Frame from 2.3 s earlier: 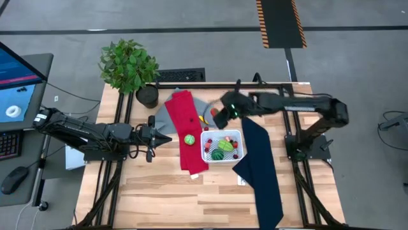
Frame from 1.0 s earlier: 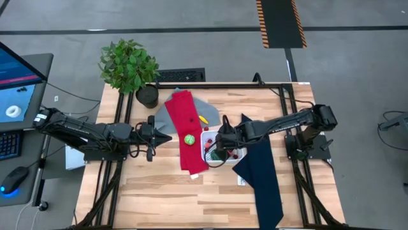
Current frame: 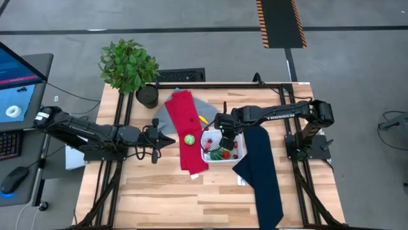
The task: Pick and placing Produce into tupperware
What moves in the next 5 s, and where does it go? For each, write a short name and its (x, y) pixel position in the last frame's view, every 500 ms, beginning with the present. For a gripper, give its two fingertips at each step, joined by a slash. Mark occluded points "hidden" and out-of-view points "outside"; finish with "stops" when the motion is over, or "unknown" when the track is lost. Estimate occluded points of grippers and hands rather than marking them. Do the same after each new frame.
white plastic basket: (222, 146) (220, 148) (218, 150) (218, 150) (222, 154) (228, 162) (231, 161) (229, 157) stops
red toy tomato: (226, 155) (223, 154) (219, 154) (219, 155) (221, 162) (223, 172) (226, 170) (224, 165) stops
light green toy cabbage: (189, 139) (189, 140) (188, 140) (188, 141) (189, 143) (190, 148) stops
red cloth: (187, 132) (187, 132) (186, 133) (186, 133) (187, 135) (189, 140) stops
gray cloth: (186, 114) (185, 115) (185, 115) (185, 115) (186, 117) (188, 120) stops
yellow toy banana: (203, 119) (203, 120) (203, 120) (203, 120) (203, 122) (205, 128) (207, 129) (207, 129) (207, 129) (207, 129) hidden
small red cherry: (206, 128) (206, 128) (206, 128) (206, 128) (206, 131) (206, 137) (208, 140) (208, 140) hidden (208, 140) hidden
tiny dark berry: (191, 119) (191, 120) (191, 121) (191, 121) (191, 123) (193, 127) (195, 129) (195, 129) (195, 129) (195, 129) hidden
dark green toy watermelon: (216, 155) (214, 151) (212, 148) (211, 149) (211, 157) (214, 164) (220, 162) (217, 157) stops
green ribbed toy vegetable: hidden hidden (225, 151) (225, 151) (227, 157) (231, 168) (234, 168) (233, 163) stops
red toy strawberry: (235, 144) (233, 149) (232, 154) (233, 156) (236, 160) (239, 173) (242, 170) (241, 167) stops
pink toy fruit: (208, 146) (207, 144) (206, 143) (207, 141) (211, 144) (216, 154) (219, 153) (217, 148) hidden (217, 148) (217, 148)
robot's right gripper: (226, 134)/(227, 130) (224, 134)/(225, 130) (226, 138)/(227, 136) (227, 139)/(227, 138) (234, 141)/(234, 141) (237, 154)/(238, 153) (241, 147)/(241, 146) (238, 150)/(241, 143) (220, 147)/(223, 138) (206, 137)/(208, 133) (206, 134)/(209, 129)

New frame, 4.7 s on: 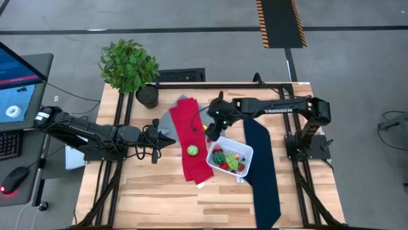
robot's right gripper: (207, 132)/(210, 128) (207, 137)/(210, 132) (206, 140)/(208, 135) (206, 142)/(208, 138) (203, 142)/(205, 138) (205, 142)/(207, 139) (206, 143)/(207, 141) (207, 142)/(208, 140) (207, 139)/(211, 132) (208, 141)/(211, 135) (212, 143)/(215, 137)

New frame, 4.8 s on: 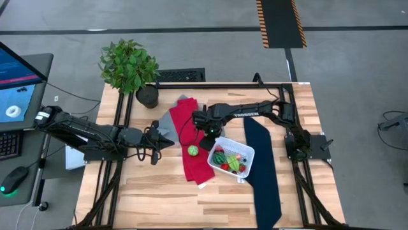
pink toy fruit: (219, 149) (220, 148) (220, 149) (221, 149) (221, 149) (223, 148) (225, 148) stops

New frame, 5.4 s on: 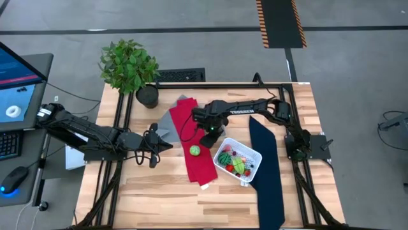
robot's left gripper: (173, 147)/(173, 147) (173, 147)/(173, 147) (173, 147)/(173, 147) (174, 146)/(174, 146) (174, 143)/(174, 143) (174, 143)/(174, 143) (175, 137)/(175, 137) (176, 130)/(176, 130) (182, 134)/(182, 134) (184, 131)/(184, 131) (183, 138)/(183, 138)
robot's right gripper: (212, 144)/(214, 141) (213, 144)/(215, 141) (214, 144)/(214, 144) (214, 139)/(215, 138) (225, 152)/(225, 152) (239, 157)/(241, 155) (236, 162)/(241, 152) (220, 170)/(226, 157) (232, 168)/(240, 157) (219, 147)/(229, 140) (187, 169)/(186, 155)

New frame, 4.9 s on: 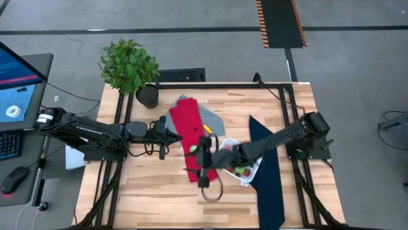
light green toy cabbage: (194, 150) (194, 150) (194, 150) (195, 150) (196, 150) (197, 151) (197, 151) (199, 151) (203, 150) (208, 145) (215, 153)
robot's left gripper: (183, 137)/(183, 137) (183, 138)/(183, 138) (186, 139)/(187, 146) (193, 142)/(195, 152) (194, 145)/(195, 155) (196, 146)/(197, 156) (198, 146)/(199, 156) (199, 148)/(200, 156) (204, 146)/(205, 155) (210, 141)/(210, 149) (216, 149)/(216, 158)
robot's right gripper: (183, 167)/(184, 154) (222, 153)/(220, 140) (232, 165)/(228, 152) (234, 165)/(230, 152) (236, 169)/(232, 157) stops

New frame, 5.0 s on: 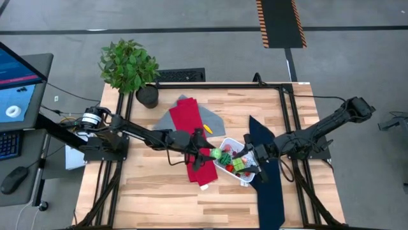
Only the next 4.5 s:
light green toy cabbage: (215, 153) (220, 156) (224, 157) (225, 154) (226, 150) (226, 157) (228, 165) stops
robot's left gripper: (216, 149)/(216, 158) (221, 152)/(220, 161) (225, 154)/(225, 164) (226, 153)/(226, 163) (227, 145)/(228, 155) (228, 152)/(228, 162) (228, 146)/(228, 163) (229, 150)/(227, 167) (225, 142)/(223, 159) (207, 109)/(210, 123)
robot's right gripper: (237, 171)/(232, 159) (237, 172)/(232, 159) (238, 170)/(235, 157) (239, 167)/(236, 154) (237, 162)/(236, 149) (242, 165)/(239, 152) (244, 170)/(239, 157) (261, 146)/(257, 134) stops

